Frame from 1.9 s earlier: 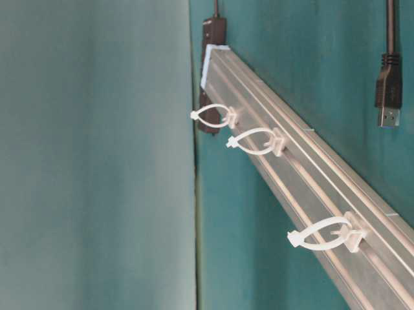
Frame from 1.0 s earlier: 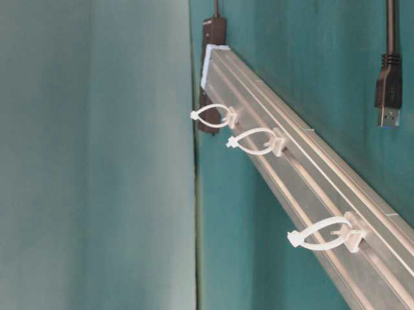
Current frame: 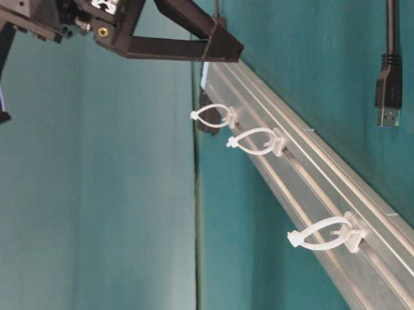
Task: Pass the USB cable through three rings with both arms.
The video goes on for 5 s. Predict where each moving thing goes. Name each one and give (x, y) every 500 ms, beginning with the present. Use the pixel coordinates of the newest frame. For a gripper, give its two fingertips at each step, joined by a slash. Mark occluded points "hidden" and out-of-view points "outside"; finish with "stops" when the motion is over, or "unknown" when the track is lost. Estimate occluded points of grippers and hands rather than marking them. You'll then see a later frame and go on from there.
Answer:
black USB cable: (390, 74) (390, 74) (390, 74) (390, 74) (390, 74) (390, 74) (390, 74) (393, 74) (400, 74) (383, 69) (266, 61)
right gripper: (242, 50)/(238, 59) (292, 23)/(260, 38) (379, 32)/(328, 54) (413, 31)/(363, 55) (412, 30)/(375, 49) (412, 31)/(384, 47) (413, 28)/(393, 43) (413, 29)/(401, 40) (413, 30)/(409, 39) (398, 24)/(397, 31) (287, 16)/(284, 24)

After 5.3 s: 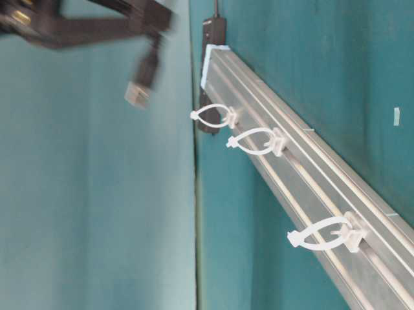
black USB cable: (150, 59) (69, 47) (90, 57) (112, 68) (143, 61) (161, 66) (176, 71) (190, 79) (199, 92) (206, 107) (210, 115)
right gripper: (171, 18)/(168, 27) (84, 16)/(83, 24) (99, 36)/(98, 44) (115, 56)/(113, 62) (147, 50)/(144, 56) (164, 56)/(162, 63) (179, 63)/(177, 69) (191, 69)/(188, 74) (199, 80)/(196, 86) (207, 94)/(203, 100) (211, 101)/(208, 108)
left gripper: outside outside outside outside outside outside (44, 271)/(63, 275) (68, 252)/(82, 259) (86, 237)/(97, 246) (91, 231)/(101, 241) (112, 210)/(120, 222)

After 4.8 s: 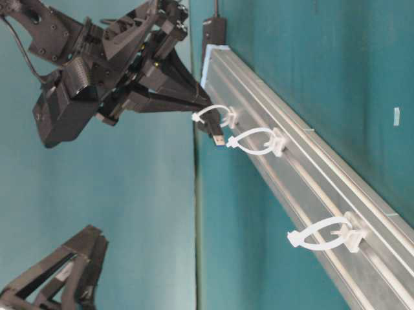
black USB cable: (210, 115) (211, 115) (211, 115) (211, 115) (211, 115) (211, 115) (212, 115) (211, 116) (208, 119) (205, 122) (203, 123)
right gripper: (211, 101)/(208, 108) (211, 101)/(208, 107) (212, 101)/(208, 107) (212, 101)/(208, 107) (212, 101)/(208, 107) (213, 101)/(209, 107) (213, 101)/(209, 107) (211, 99)/(202, 108) (205, 93)/(184, 110) (203, 96)/(179, 114) (209, 112)/(194, 123)
left gripper: (94, 228)/(104, 238) (135, 186)/(140, 202) (178, 143)/(178, 163) (221, 129)/(217, 141) (228, 120)/(219, 132) (226, 121)/(220, 130) (225, 129)/(220, 133) (226, 132)/(223, 137) (225, 140)/(227, 147) (221, 145)/(226, 153) (213, 145)/(218, 153)

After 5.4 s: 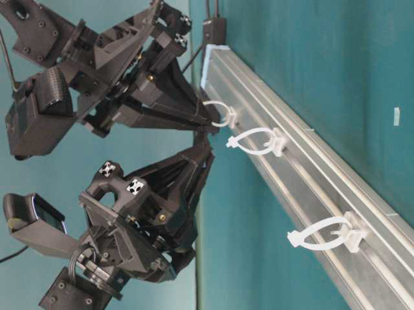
black USB cable: (201, 124) (205, 126) (212, 125) (216, 118) (228, 111) (241, 116) (246, 125) (252, 132) (251, 136) stops
right gripper: (214, 125)/(206, 130) (217, 126)/(211, 131) (220, 120)/(215, 126) (225, 114)/(220, 121) (235, 107)/(229, 114) (248, 112)/(241, 120) (252, 121)/(246, 130) (258, 126)/(250, 135) (258, 130)/(250, 139) (258, 134)/(249, 142) (257, 134)/(248, 143)
left gripper: (206, 145)/(212, 154) (208, 147)/(214, 156) (211, 170)/(218, 199) (186, 236)/(192, 254) (139, 274)/(151, 285) (118, 286)/(133, 295) (115, 287)/(131, 296) (116, 288)/(132, 297) (139, 252)/(159, 266) (170, 217)/(190, 235) (227, 183)/(238, 203)

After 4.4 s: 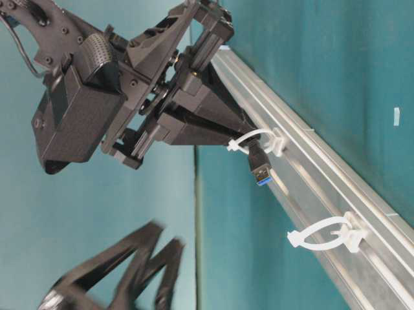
black USB cable: (250, 139) (250, 139) (249, 139) (249, 139) (249, 140) (250, 140) (251, 140) (254, 138) (247, 143) (241, 149) (240, 149)
right gripper: (258, 134)/(249, 142) (257, 134)/(248, 142) (257, 134)/(247, 143) (257, 134)/(247, 143) (257, 136)/(247, 144) (257, 136)/(247, 144) (259, 134)/(246, 142) (265, 114)/(234, 143) (261, 118)/(222, 155) (261, 136)/(222, 169) (267, 162)/(238, 183)
left gripper: (157, 225)/(179, 242) (215, 191)/(228, 210) (260, 161)/(266, 183) (260, 150)/(266, 173) (264, 146)/(270, 168) (268, 150)/(273, 165) (268, 151)/(273, 162) (278, 163)/(283, 173) (268, 181)/(276, 191) (257, 192)/(266, 202) (252, 191)/(262, 202)

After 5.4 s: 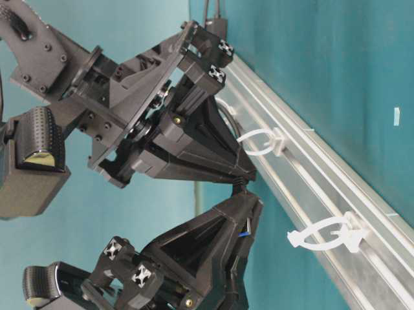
black USB cable: (239, 149) (241, 149) (248, 146) (263, 146) (281, 157) (286, 170) (289, 188) (291, 207) stops
right gripper: (255, 176)/(245, 181) (256, 171)/(247, 178) (266, 159)/(256, 168) (284, 156)/(273, 166) (305, 167)/(293, 177) (315, 183)/(301, 194) (322, 205)/(306, 215) (328, 230)/(309, 240) stops
left gripper: (252, 192)/(261, 202) (254, 229)/(266, 244) (264, 278)/(279, 302) outside outside outside outside outside outside (292, 287)/(304, 296) (335, 285)/(343, 297)

